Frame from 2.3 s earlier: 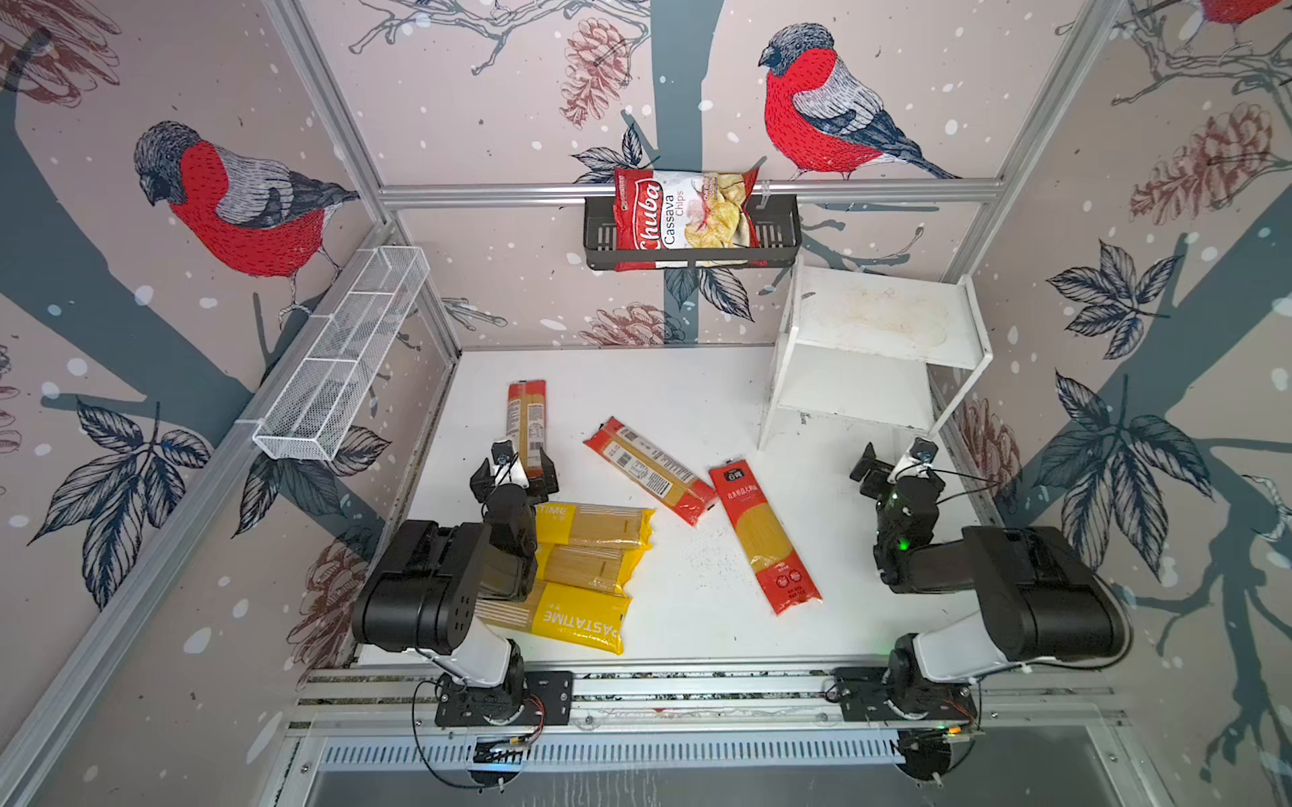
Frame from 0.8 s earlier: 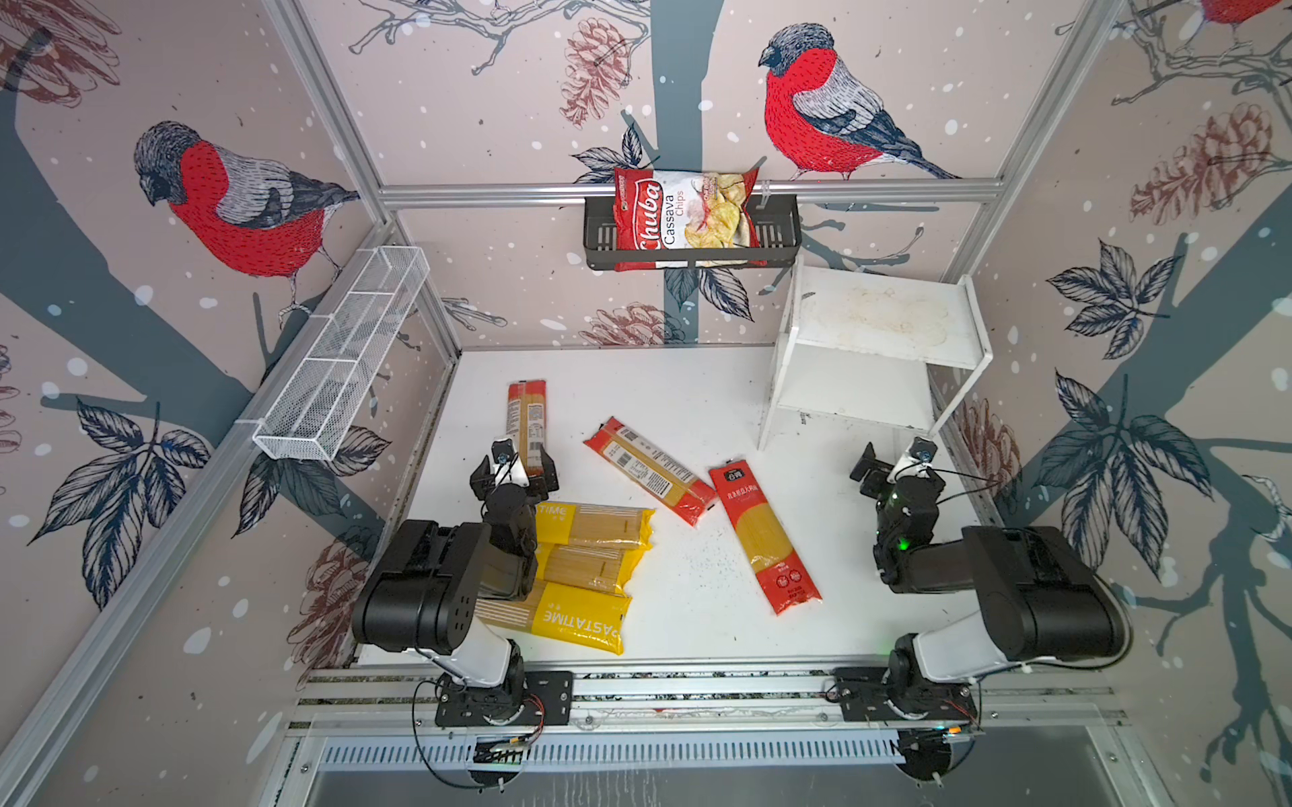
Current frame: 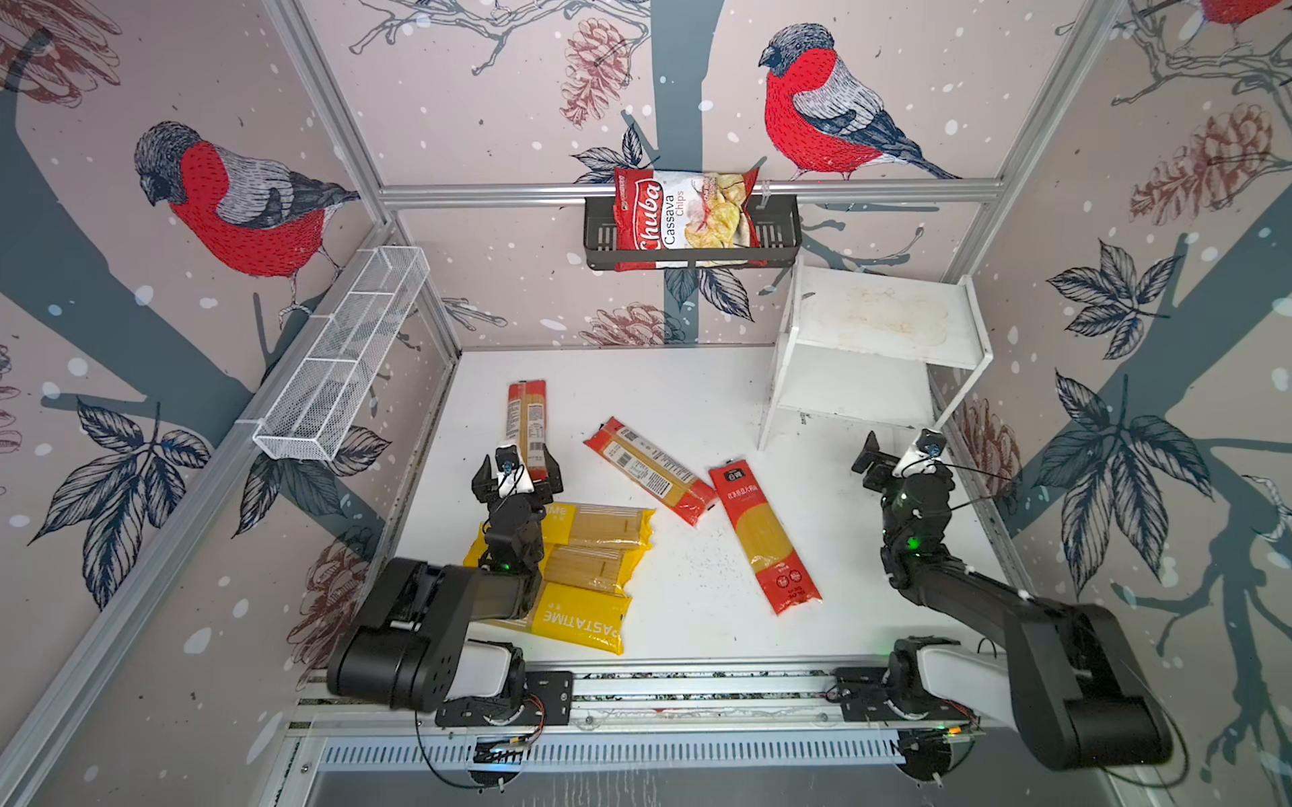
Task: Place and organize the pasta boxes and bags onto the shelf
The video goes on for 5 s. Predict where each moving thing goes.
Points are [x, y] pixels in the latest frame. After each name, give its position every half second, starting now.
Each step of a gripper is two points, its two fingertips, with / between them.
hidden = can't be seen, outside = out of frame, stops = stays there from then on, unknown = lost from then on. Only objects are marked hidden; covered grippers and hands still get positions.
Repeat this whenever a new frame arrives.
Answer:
red and yellow spaghetti bag: [763, 535] [763, 535] [763, 535] [763, 535] [756, 535] [748, 535] [743, 535] [743, 535] [743, 533] [744, 528] [735, 504]
robot's left gripper: [491, 457]/[542, 447] [480, 458]/[530, 430] [575, 461]/[601, 449] [672, 522]/[703, 519] [710, 541]/[736, 537] [692, 527]/[711, 522] [712, 544]/[730, 540] [724, 545]/[735, 543] [722, 543]/[728, 541] [701, 516]/[711, 512] [690, 477]/[712, 471]
robot's right gripper: [871, 435]/[923, 451] [867, 438]/[909, 465] [813, 483]/[840, 496] [806, 521]/[835, 534] [790, 537]/[812, 549] [750, 552]/[769, 561] [774, 536]/[790, 548] [748, 532]/[761, 541] [748, 532]/[751, 534] [748, 529]/[750, 530] [740, 486]/[741, 487]

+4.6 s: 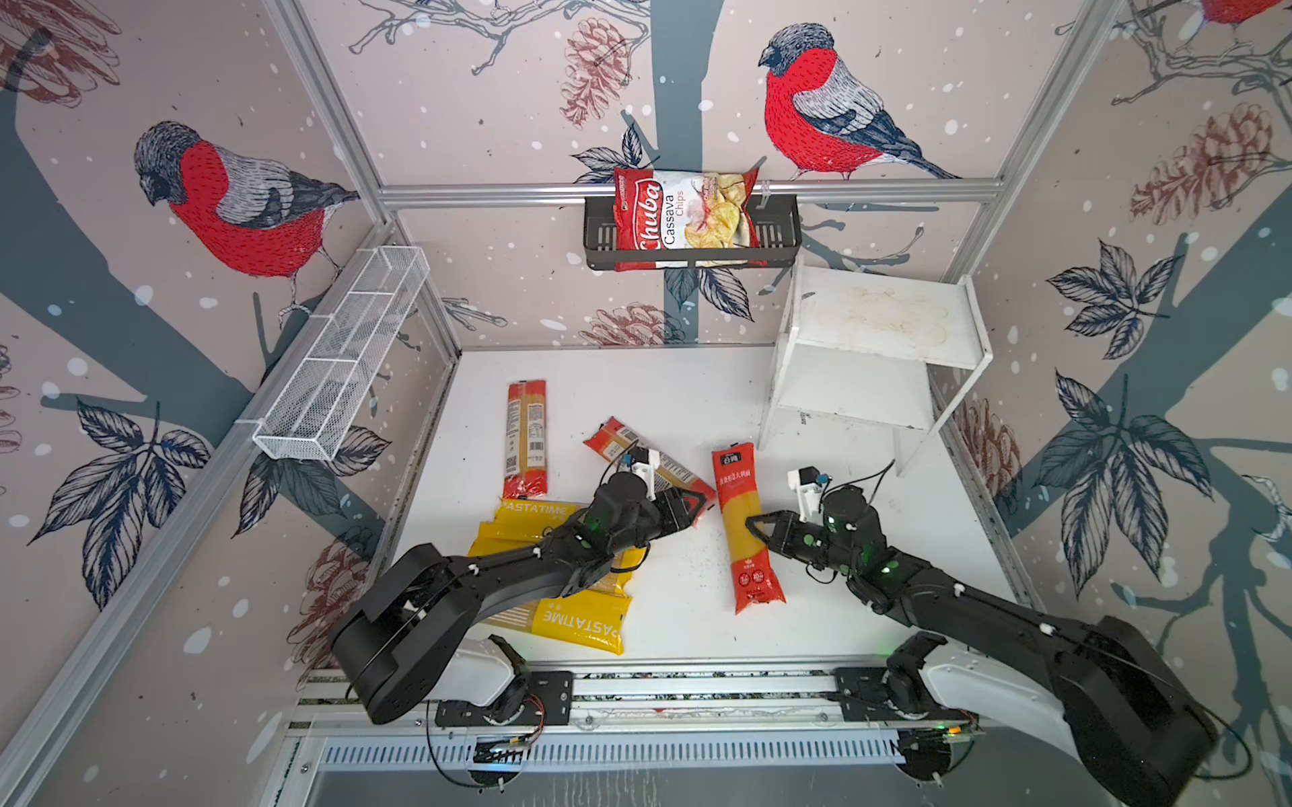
red and yellow spaghetti bag: [745, 527] [732, 496] [726, 477] [730, 470] [732, 439] [747, 404] [760, 394] [772, 389] [787, 384] [805, 364] [833, 329]
robot's left gripper: [691, 504]/[705, 498] [696, 470]/[719, 465] [720, 454]/[732, 452] [727, 446]/[731, 446] [733, 424]/[736, 423] [745, 378]/[748, 376] [765, 359]/[769, 358] [777, 354]/[780, 353] [787, 362]/[790, 361] [795, 339]/[802, 337] [764, 355]/[776, 350]
robot's right gripper: [747, 521]/[748, 522] [736, 478]/[738, 478] [731, 478]/[733, 478] [734, 475]/[735, 475] [746, 473]/[755, 472] [752, 495]/[761, 494] [765, 471]/[768, 471] [788, 448]/[788, 449] [789, 443]/[788, 444] [803, 421]/[803, 422] [823, 379]/[822, 383]

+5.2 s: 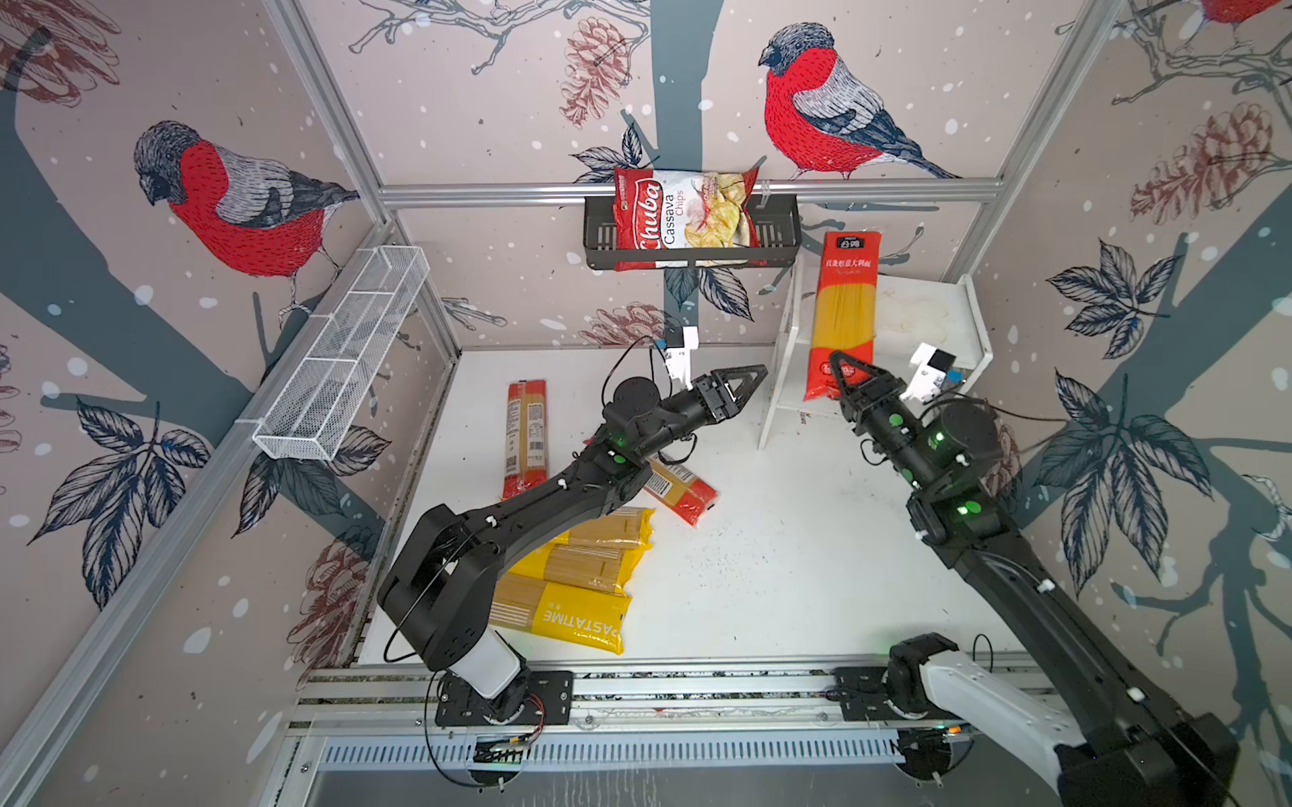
robot's left gripper: [751, 375]/[764, 370] [741, 396]/[757, 394] [750, 411]/[766, 409] [748, 416]/[765, 414] [722, 423]/[744, 422] [641, 473]/[667, 466] [609, 492]/[635, 482] [595, 493]/[621, 481] [591, 491]/[615, 478] [595, 498]/[616, 482] [627, 499]/[647, 480]
robot's right gripper: [834, 354]/[834, 360] [835, 339]/[835, 360] [842, 361]/[842, 372] [834, 343]/[834, 349] [832, 364]/[837, 382] [735, 496]/[754, 503] [680, 511]/[717, 501] [670, 512]/[710, 487] [679, 505]/[696, 497] [684, 518]/[691, 517] [680, 526]/[686, 527]

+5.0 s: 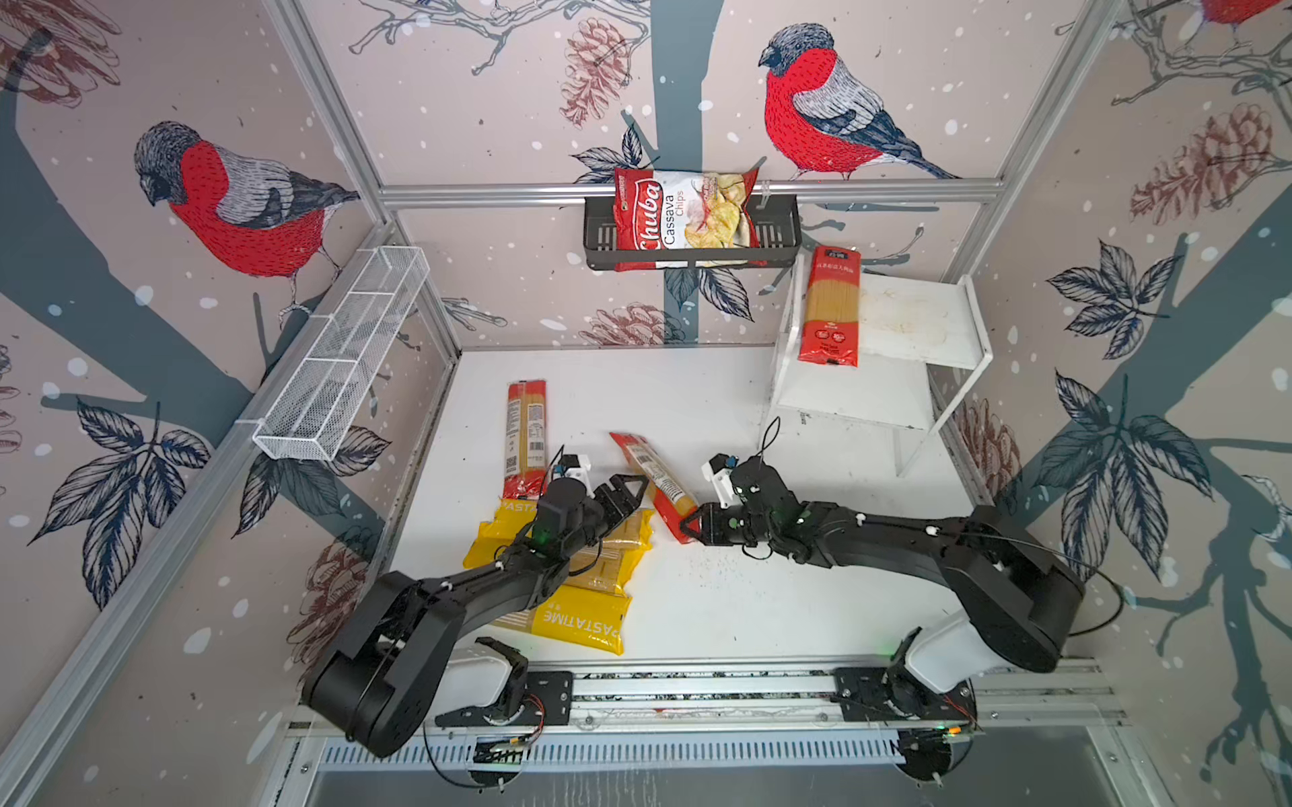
red and yellow spaghetti bag: [658, 484] [650, 493] [653, 493] [660, 488] [672, 485] [684, 483] [696, 481] [702, 480] [716, 475] stops
robot's left gripper: [627, 499]/[647, 480] [648, 501]/[665, 486] [654, 503]/[672, 487] [664, 492]/[670, 486] [670, 481]/[676, 479] [685, 487]/[693, 489] [695, 487]/[703, 491] [685, 474]/[714, 484] [658, 461]/[698, 474] [646, 457]/[678, 469] [685, 470]/[708, 494]
robot's right gripper: [680, 526]/[686, 527] [668, 530]/[675, 529] [667, 535]/[674, 534] [664, 541]/[678, 539] [675, 501]/[701, 501] [690, 440]/[723, 453] [686, 446]/[715, 460] [703, 452]/[710, 455] [722, 430]/[731, 432] [716, 438]/[724, 435] [700, 455]/[704, 446]

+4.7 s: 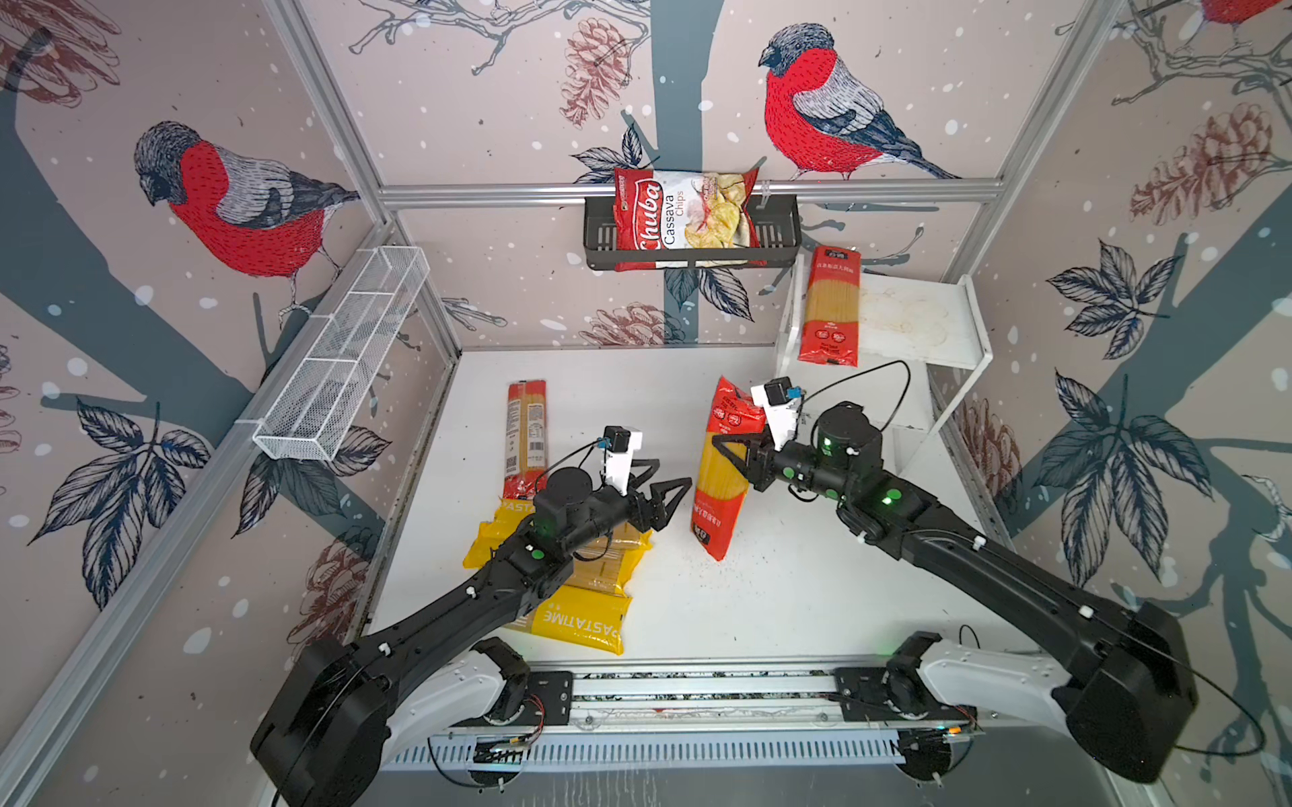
red and yellow spaghetti bag: [725, 468] [715, 483] [701, 469] [686, 447] [672, 428] [665, 420] [676, 428] [694, 460] [698, 467] [711, 458] [723, 446]
robot's left gripper: [661, 463]/[690, 481] [698, 475]/[714, 500] [711, 486]/[716, 499] [707, 476]/[711, 483] [670, 417]/[676, 418] [673, 420]/[677, 417] [681, 423]/[687, 424] [700, 463]/[704, 466] [705, 471]/[708, 475] [686, 448]/[695, 458] [618, 482]/[638, 473]
robot's right gripper: [713, 440]/[720, 435] [697, 465]/[700, 456] [692, 472]/[693, 461] [704, 468]/[712, 440] [727, 471]/[743, 463] [730, 484]/[743, 490] [750, 447]/[773, 449] [713, 418]/[731, 413] [696, 433]/[700, 429] [709, 426]/[713, 423] [746, 418]/[751, 421]

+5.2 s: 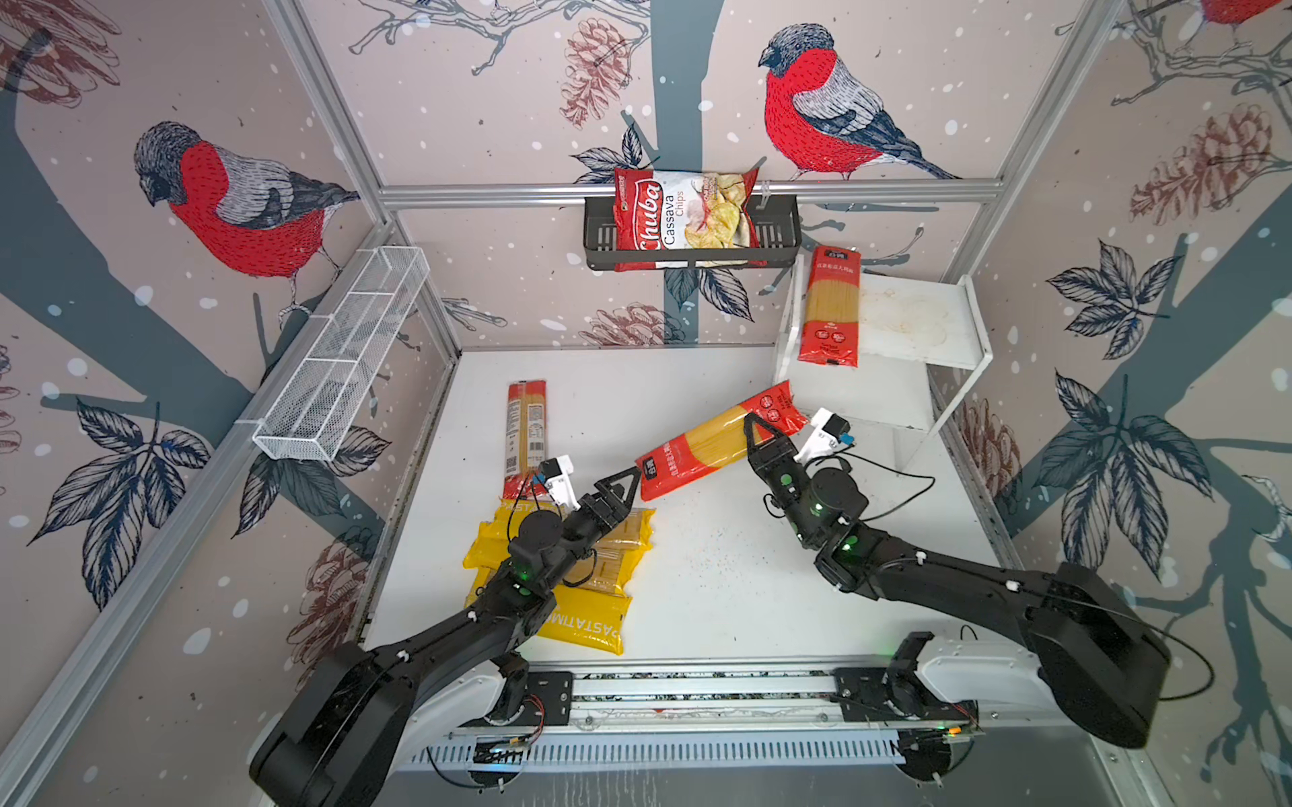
red and yellow spaghetti bag: [719, 440] [716, 442] [719, 448] [717, 449] [709, 453] [701, 456] [704, 460] [707, 460] [713, 446] [812, 337] [869, 324]
robot's left gripper: [622, 486]/[638, 471] [654, 471]/[659, 454] [667, 451]/[666, 442] [668, 447]/[667, 444] [652, 431]/[652, 428] [655, 422]/[655, 420] [658, 422]/[658, 421] [660, 419]/[659, 417] [648, 411]/[646, 412] [641, 409]/[643, 413] [681, 432]/[690, 436]
robot's right gripper: [750, 414]/[753, 418] [749, 424]/[750, 430] [756, 435]/[756, 442] [757, 433]/[756, 446] [765, 435]/[767, 453] [759, 448]/[765, 458] [751, 473]/[750, 481] [747, 481]/[746, 484] [760, 461]/[757, 462] [847, 371]/[844, 375] [919, 335]/[917, 344]

